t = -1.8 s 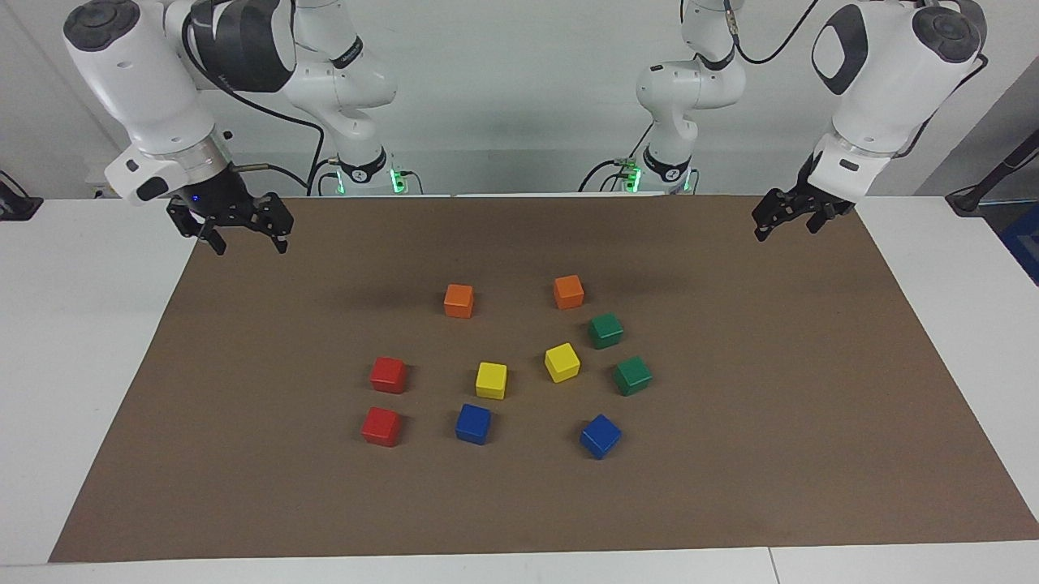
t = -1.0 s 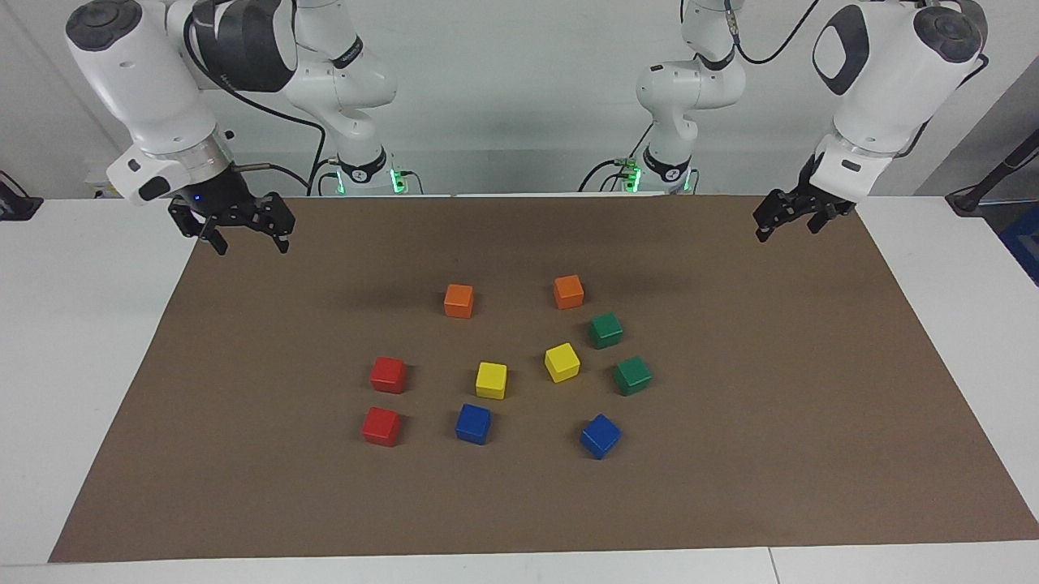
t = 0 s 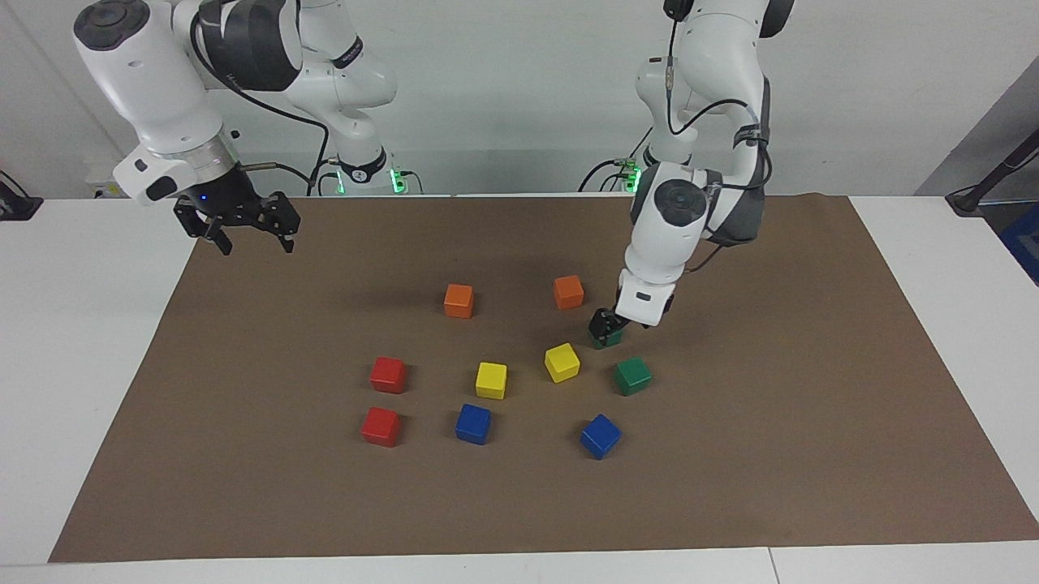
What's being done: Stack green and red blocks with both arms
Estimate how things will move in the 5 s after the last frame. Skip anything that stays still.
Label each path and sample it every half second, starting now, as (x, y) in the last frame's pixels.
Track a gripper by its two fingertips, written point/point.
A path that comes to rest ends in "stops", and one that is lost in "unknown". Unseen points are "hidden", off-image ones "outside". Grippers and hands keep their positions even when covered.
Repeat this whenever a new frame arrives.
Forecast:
red block: (388, 375) (388, 375) (388, 375) (388, 375) (388, 375) (388, 375) (387, 375) (340, 366) (284, 357) stops
green block: (606, 329) (606, 329) (606, 329) hidden (620, 328) hidden (792, 320) (788, 330) (780, 342) stops
robot's left gripper: (604, 343)/(643, 327) (587, 350)/(625, 334) (589, 351)/(626, 334) (602, 351)/(641, 336) (605, 345)/(643, 330) (625, 337)/(647, 328) (758, 325)/(784, 319) (778, 348)/(803, 346) (769, 353)/(794, 351) (765, 355)/(792, 353) (719, 361)/(761, 348)
robot's right gripper: (231, 250)/(289, 248) (305, 290)/(359, 291) (354, 350)/(399, 359) (359, 360)/(402, 370) (361, 369)/(404, 379) (371, 371)/(413, 381) (381, 375)/(405, 381) (321, 360)/(347, 361) (276, 358)/(302, 357) (273, 361)/(300, 360) (260, 349)/(309, 347)

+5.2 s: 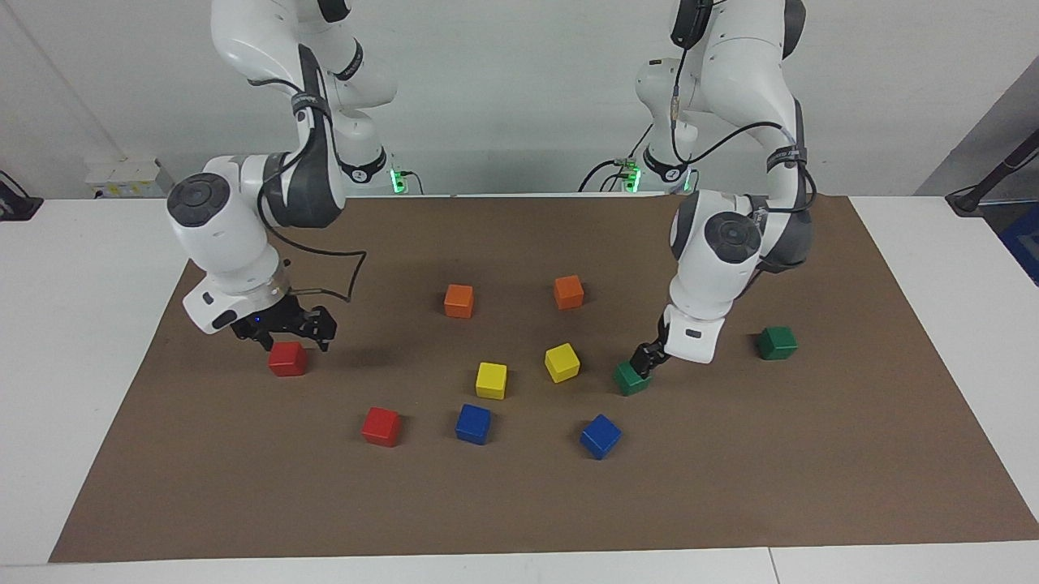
red block: (382, 427) (382, 427) (382, 427) (382, 427) (380, 428) (377, 418) (301, 351) (276, 339) stops
green block: (633, 375) (633, 375) (635, 373) (724, 329) (791, 316) (791, 322) stops
robot's left gripper: (653, 374)/(691, 354) (626, 384)/(661, 363) (620, 385)/(644, 371) (706, 335)/(730, 326) (774, 317)/(800, 316) (775, 323)/(800, 321) (777, 327)/(802, 325) (775, 328)/(800, 326) (769, 327)/(809, 324) (792, 283)/(838, 279) (800, 228)/(850, 223)
robot's right gripper: (267, 346)/(319, 346) (335, 386)/(383, 397) (349, 415)/(395, 428) (352, 429)/(398, 441) (366, 436)/(393, 443) (366, 426)/(393, 432) (286, 357)/(315, 357) (265, 350)/(293, 350) (268, 361)/(295, 362) (262, 361)/(294, 361) (240, 336)/(290, 336)

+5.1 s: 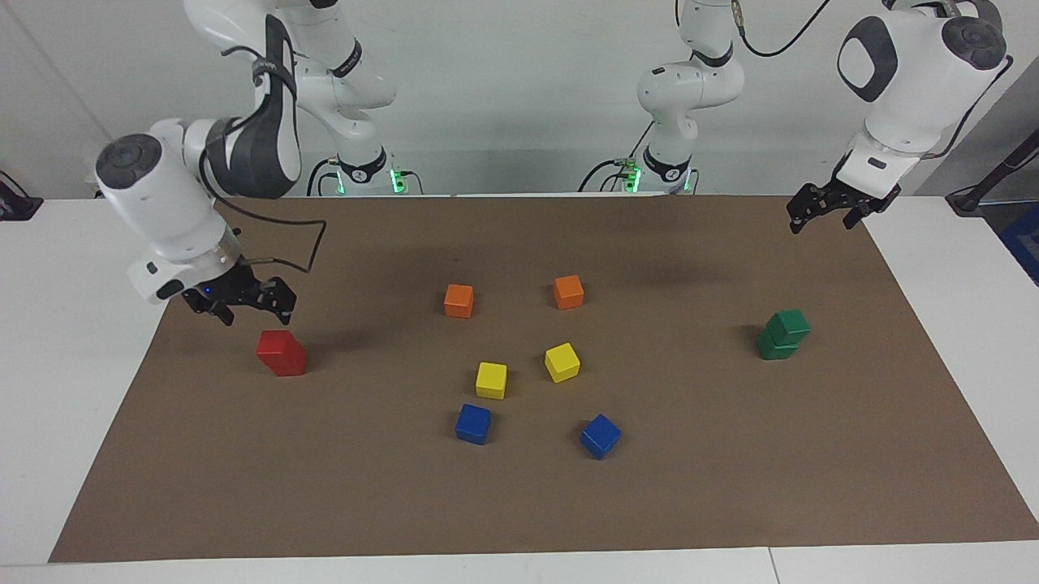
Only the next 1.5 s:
robot's right gripper: (234, 325)/(286, 325) (227, 236)/(286, 233) (233, 225)/(291, 221) (221, 229)/(282, 227)

